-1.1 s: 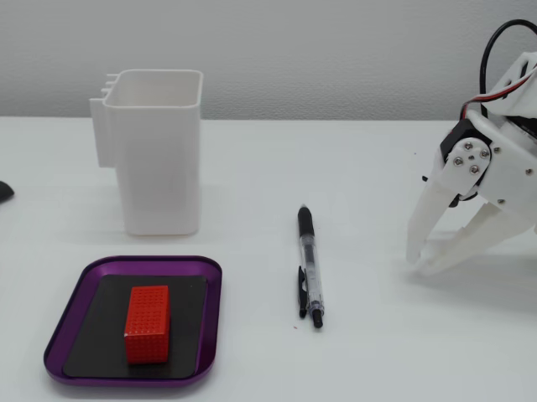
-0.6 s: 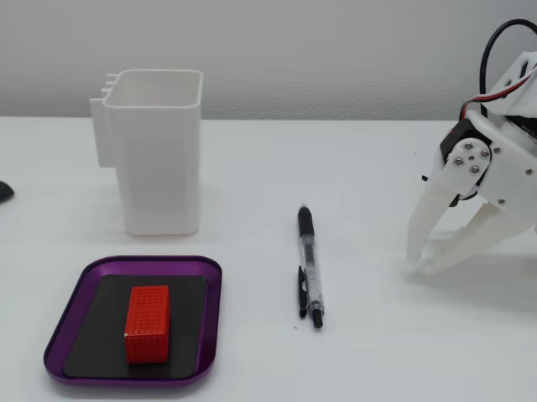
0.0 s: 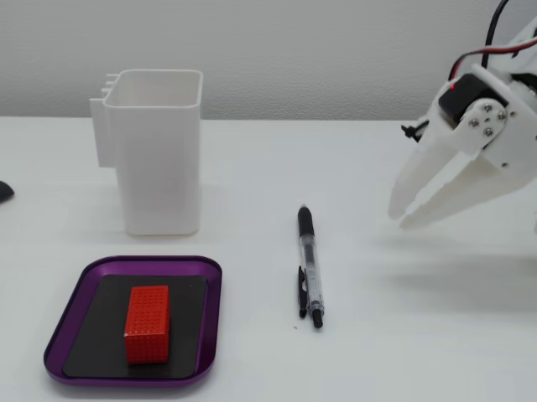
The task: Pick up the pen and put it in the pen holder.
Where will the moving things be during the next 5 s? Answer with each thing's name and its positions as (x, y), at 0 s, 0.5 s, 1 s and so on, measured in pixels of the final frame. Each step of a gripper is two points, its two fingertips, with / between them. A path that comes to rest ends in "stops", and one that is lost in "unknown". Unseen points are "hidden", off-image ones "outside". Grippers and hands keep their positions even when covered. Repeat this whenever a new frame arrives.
black and clear pen: (310, 265) (310, 265) (310, 265) (310, 265) (312, 267) (322, 260) (294, 94) hidden (99, 44) (119, 77) (153, 133)
white robot gripper: (393, 217)/(402, 226) (360, 160)/(397, 186) (324, 213)/(380, 229) (294, 253)/(352, 264) (287, 267)/(334, 274) (310, 255)/(333, 259) (296, 98)/(317, 105) outside (107, 42)/(109, 59) (111, 44)/(114, 61) (118, 49)/(123, 66)

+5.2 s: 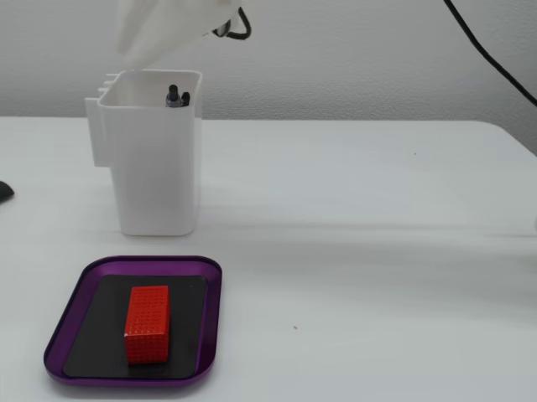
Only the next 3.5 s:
white robot gripper: (121, 50)/(126, 68) outside (388, 112)/(424, 140) (387, 170)/(421, 195) (390, 249)/(416, 269) (404, 255)/(416, 268) stops

